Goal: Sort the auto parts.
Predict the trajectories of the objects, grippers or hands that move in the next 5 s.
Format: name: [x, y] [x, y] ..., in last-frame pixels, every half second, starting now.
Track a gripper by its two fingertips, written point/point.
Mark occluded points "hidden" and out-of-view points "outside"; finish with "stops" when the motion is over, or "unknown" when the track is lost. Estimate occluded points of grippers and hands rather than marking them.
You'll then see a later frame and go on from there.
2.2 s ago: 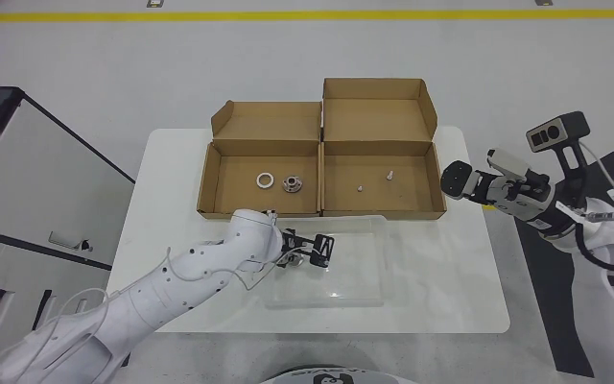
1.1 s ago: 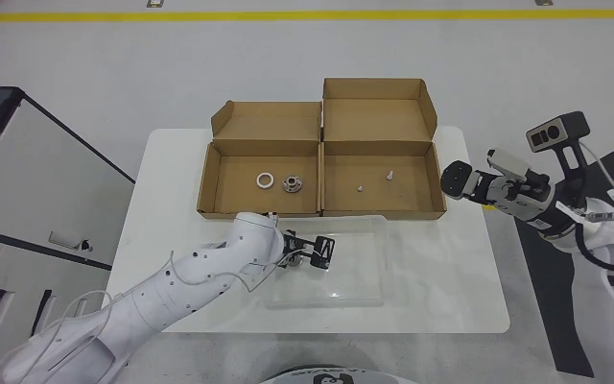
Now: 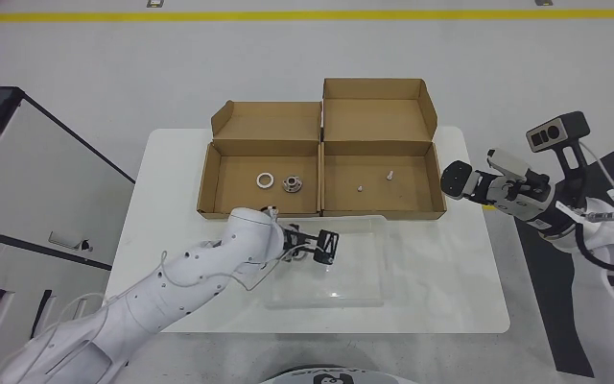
silver metal ring: [297, 252] [302, 220] [309, 193] [294, 176] [246, 176] [200, 190] [161, 195] [139, 194] [162, 192] [132, 189] [107, 180]
robot's left gripper: [301, 243]/[300, 244] [317, 226]/[317, 227] [330, 183]/[330, 184] [291, 161]/[291, 163] [241, 155]/[242, 156] [190, 165]/[191, 167] [156, 170]/[157, 173] [125, 161]/[125, 164] [167, 166]/[167, 168] [138, 165]/[138, 168] [75, 143]/[75, 146]

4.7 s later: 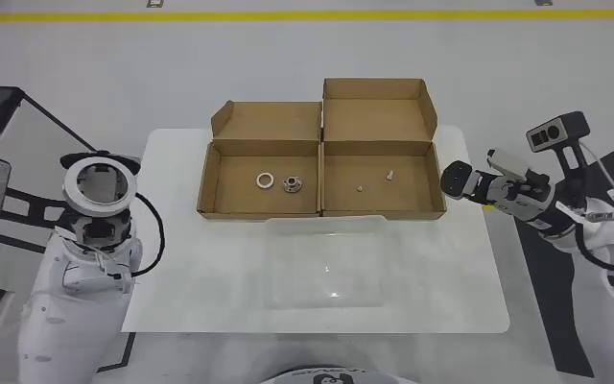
silver metal ring: [100, 186] [112, 176] [174, 188] [152, 186] [147, 183] [136, 171] [153, 155] [234, 159] [265, 171] [263, 155] [256, 163]
robot's left gripper: [99, 156]/[99, 158] [111, 148]/[111, 150] [183, 168]/[184, 170] [145, 157]/[145, 159] [145, 157]/[145, 159] [137, 148]/[137, 151] [126, 120]/[126, 122] [238, 141]/[239, 143] [261, 158]/[262, 159] [259, 145]/[259, 146] [254, 157]/[255, 158]

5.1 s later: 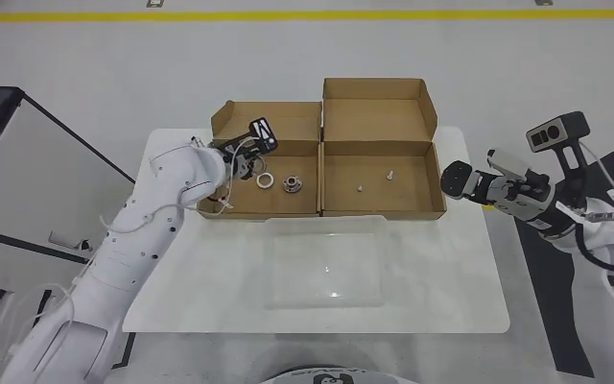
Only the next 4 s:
silver metal ring: [255, 165] [244, 176] [240, 180] [237, 181] [236, 181] [240, 184] [240, 184] hidden [240, 184]
robot's left gripper: [253, 158]/[254, 159] [240, 170]/[240, 170] [236, 173]/[237, 174] [234, 174]/[234, 175] [228, 165]/[237, 183] [222, 151]/[241, 190] [233, 132]/[259, 183] [237, 124]/[272, 186] [202, 130]/[241, 205]

